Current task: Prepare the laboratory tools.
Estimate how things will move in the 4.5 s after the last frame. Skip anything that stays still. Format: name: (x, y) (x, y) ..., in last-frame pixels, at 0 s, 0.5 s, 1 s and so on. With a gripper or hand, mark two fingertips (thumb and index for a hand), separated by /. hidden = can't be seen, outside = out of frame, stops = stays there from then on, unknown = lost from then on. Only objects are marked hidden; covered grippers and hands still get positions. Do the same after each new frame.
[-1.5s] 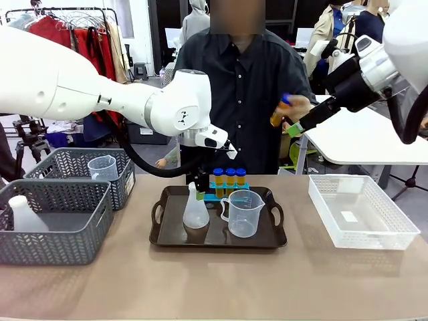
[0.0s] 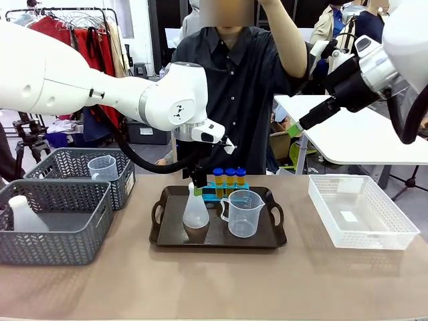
blue-capped test tube of amber liquid: hidden hidden hidden (213, 49) (207, 127) (207, 173) (208, 182) stops
hand on the left: outside outside outside (186, 175)/(182, 182) (187, 173)/(183, 180) (189, 171)/(185, 178) (197, 170)/(193, 176) (201, 170)/(198, 177) (202, 176)/(199, 183) (195, 171)/(192, 179)
hand on the right: outside outside outside (215, 41)/(211, 39) (209, 126)/(203, 112) (207, 165)/(202, 159) (239, 150)/(229, 143) (276, 175)/(282, 180) (281, 179)/(286, 185) (271, 175)/(273, 180)
robot's left gripper: (198, 195)/(188, 179) (191, 186)/(182, 171) (178, 171)/(171, 157) (165, 154)/(160, 140) (166, 144)/(161, 130) (169, 137)/(165, 122) (169, 132)/(166, 117) stops

